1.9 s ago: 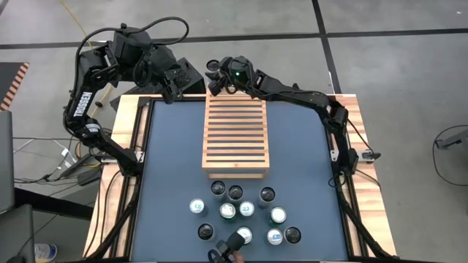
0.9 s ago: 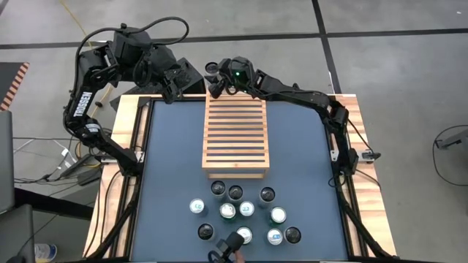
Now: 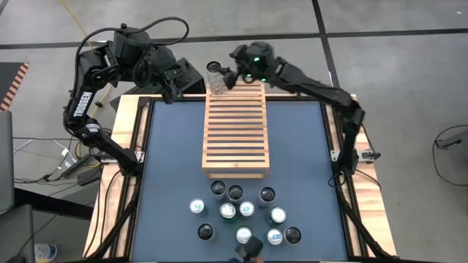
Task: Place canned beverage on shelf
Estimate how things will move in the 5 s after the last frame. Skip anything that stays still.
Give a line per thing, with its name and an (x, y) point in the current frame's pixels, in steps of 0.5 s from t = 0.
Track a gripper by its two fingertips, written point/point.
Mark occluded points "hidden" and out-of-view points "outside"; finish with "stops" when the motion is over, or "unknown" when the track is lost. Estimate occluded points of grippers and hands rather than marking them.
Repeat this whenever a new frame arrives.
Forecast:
silver can with black lid: (266, 198) (266, 198) (266, 198) (266, 198) (266, 198) (266, 198) (266, 198) (266, 198) (267, 197) (266, 190) (254, 172)
robot's left gripper: (181, 68)/(189, 83) (185, 79)/(191, 94) (197, 119)/(201, 133) (200, 146)/(202, 162) (195, 165)/(193, 183) (195, 166)/(194, 184) (195, 166)/(195, 185) (196, 164)/(195, 183) (196, 161)/(196, 180) (199, 164)/(197, 184) (209, 177)/(198, 196)
robot's right gripper: (218, 68)/(229, 57) (240, 64)/(249, 50) (246, 88)/(252, 74) (274, 101)/(277, 85) (273, 158)/(277, 142) (265, 186)/(271, 170) (263, 198)/(269, 182) (261, 199)/(268, 184) (263, 196)/(268, 187) (263, 189)/(267, 179) (258, 172)/(257, 156)

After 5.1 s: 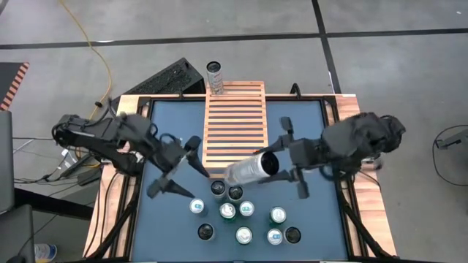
silver can with black lid: (251, 169) (237, 142) (235, 117) (230, 108) (227, 105) (226, 107) (226, 114) (206, 125) (208, 130) (218, 133) (216, 136)
robot's left gripper: (209, 178)/(194, 196) (218, 141)/(208, 158) (215, 105)/(219, 122) (215, 97)/(222, 114) (219, 99)/(226, 117) (221, 102)/(226, 115) (223, 112)/(225, 125) (214, 128)/(201, 140) (216, 136)/(200, 147) (224, 139)/(208, 147) (222, 140)/(205, 148)
robot's right gripper: (259, 174)/(256, 158) (242, 142)/(242, 128) (237, 110)/(246, 103) (232, 100)/(241, 95) (228, 101)/(236, 96) (227, 102)/(236, 97) (235, 101)/(247, 87) (254, 128)/(257, 101) (236, 124)/(233, 96) (232, 128)/(226, 101) (223, 138)/(216, 114)

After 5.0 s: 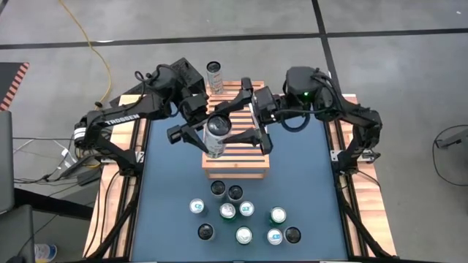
silver can with black lid: (216, 136) (218, 135) (218, 136) (221, 127) (223, 112) (231, 85) (239, 69) (241, 69) (246, 72) (249, 70) (246, 68)
robot's left gripper: (222, 140)/(205, 148) (222, 141)/(206, 147) (222, 141)/(206, 147) (228, 130)/(209, 137) (226, 111)/(209, 117) (220, 85)/(209, 90) (214, 71)/(205, 77) (206, 59)/(199, 67) (204, 49)/(200, 57) (203, 44)/(200, 52) (200, 41)/(198, 50)
robot's right gripper: (223, 138)/(216, 114) (223, 136)/(216, 114) (221, 129)/(218, 119) (224, 122)/(221, 112) (225, 107)/(224, 97) (232, 76)/(232, 68) (240, 57)/(240, 51) (237, 61)/(236, 56) (253, 55)/(252, 51) (240, 60)/(240, 55) (256, 58)/(258, 54)

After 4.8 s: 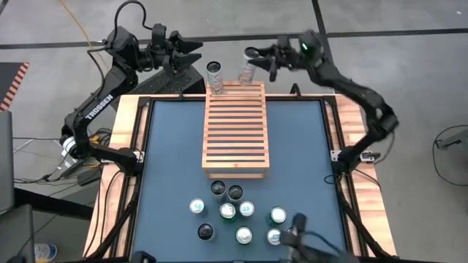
silver can with black lid: (249, 66) (243, 71) (238, 76) (238, 77) (238, 77) (236, 76) (234, 76) stops
robot's right gripper: (252, 56)/(254, 51) (247, 63)/(248, 58) (240, 67)/(241, 63) (239, 70)/(241, 65) (239, 69)/(240, 64) (238, 70)/(239, 65) (234, 69)/(236, 64) (234, 70)/(235, 65) (233, 70)/(234, 66) (232, 73)/(233, 67) (231, 76)/(234, 66)

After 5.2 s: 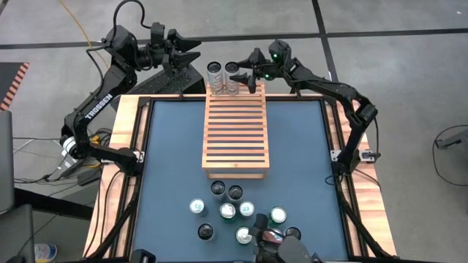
robot's left gripper: (200, 41)/(198, 51) (200, 41)/(198, 51) (208, 62)/(203, 72) (211, 112)/(205, 124) (190, 150)/(181, 167) (186, 157)/(178, 177) stops
robot's right gripper: (231, 76)/(234, 66) (237, 70)/(239, 59) (271, 92)/(272, 80) (288, 137)/(288, 126) (271, 174)/(273, 160) (224, 177)/(228, 162) (221, 188)/(222, 173) (215, 194)/(216, 179) stops

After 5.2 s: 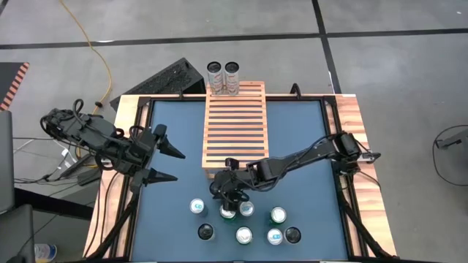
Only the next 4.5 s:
silver can with black lid: (217, 191) (211, 187) (207, 171) (202, 165) (197, 161) (198, 159) (181, 173) (175, 187) (191, 193) (213, 184)
robot's left gripper: (185, 158)/(178, 178) (185, 158)/(178, 179) (190, 152)/(186, 173) (199, 154)/(196, 175) (203, 154)/(203, 174) (203, 157)/(202, 172) (204, 174)/(196, 190) (179, 194)/(156, 201) (198, 209)/(178, 212) (217, 198)/(204, 200)
robot's right gripper: (216, 192)/(217, 184) (209, 187)/(209, 178) (209, 172)/(208, 161) (203, 165)/(202, 153) (201, 163)/(200, 151) (202, 162)/(201, 147) (237, 157)/(234, 135) (236, 164)/(232, 141) (227, 173)/(223, 147) (242, 193)/(239, 165)

